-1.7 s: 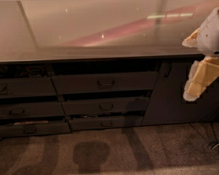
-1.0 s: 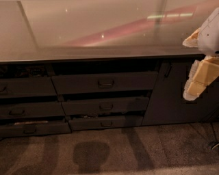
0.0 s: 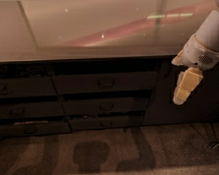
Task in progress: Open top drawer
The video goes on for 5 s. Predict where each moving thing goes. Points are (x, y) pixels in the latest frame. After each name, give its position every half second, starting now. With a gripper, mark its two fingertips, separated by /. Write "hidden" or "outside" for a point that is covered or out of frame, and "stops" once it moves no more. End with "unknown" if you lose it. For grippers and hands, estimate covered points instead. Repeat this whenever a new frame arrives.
robot gripper: (172, 63)/(178, 103) (170, 62)/(178, 103) (165, 61)/(181, 102) (161, 61)/(183, 101) (159, 61)/(183, 100) (155, 65)/(184, 110) (153, 69)/(182, 113) (153, 74)/(179, 114) (153, 79)/(177, 115) (152, 81)/(176, 116) (149, 81)/(174, 117)

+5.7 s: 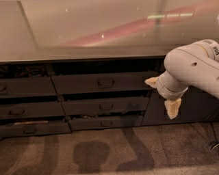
robot gripper: (145, 81)/(172, 118) (144, 82)/(172, 119) (143, 80)/(171, 116) (142, 76)/(169, 111) (145, 74)/(170, 108) (149, 72)/(172, 107) (149, 66)/(170, 102) (147, 66)/(168, 100) (147, 68)/(167, 99) stops

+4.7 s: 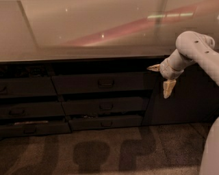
robot gripper: (147, 69)/(166, 98) (147, 69)/(165, 99) (146, 70)/(164, 100) (142, 69)/(160, 99) (138, 68)/(155, 98) (135, 67)/(151, 97) (134, 66)/(150, 96) (134, 68)/(149, 97) (133, 70)/(149, 98) (132, 71)/(147, 97) (132, 71)/(144, 93)

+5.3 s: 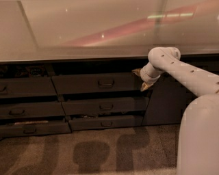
robot gripper: (132, 71)/(141, 91) (132, 71)/(139, 86) (132, 71)/(138, 84) (132, 71)/(138, 84) (132, 71)/(138, 84) (133, 72)/(138, 83) (133, 72)/(138, 82) (138, 74)/(141, 81) (139, 75)/(142, 81) (147, 75)/(149, 77) (148, 77)/(150, 79)

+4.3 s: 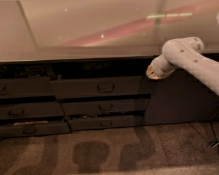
robot gripper: (147, 74)/(149, 77) (148, 76)/(149, 79) (148, 77)/(150, 79) (147, 76)/(150, 81) (145, 74)/(153, 86) (142, 64)/(161, 95) (143, 66)/(160, 95) (144, 68)/(162, 96) (140, 70)/(158, 97) (136, 73)/(154, 99) (137, 73)/(154, 99)

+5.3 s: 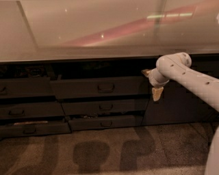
robot gripper: (142, 71)/(155, 100) (140, 71)/(152, 100) (140, 72)/(151, 99) (140, 74)/(147, 92) (141, 75)/(144, 88) (141, 75)/(144, 88) (141, 75)/(144, 88) (141, 76)/(144, 89) (141, 77)/(144, 90) stops

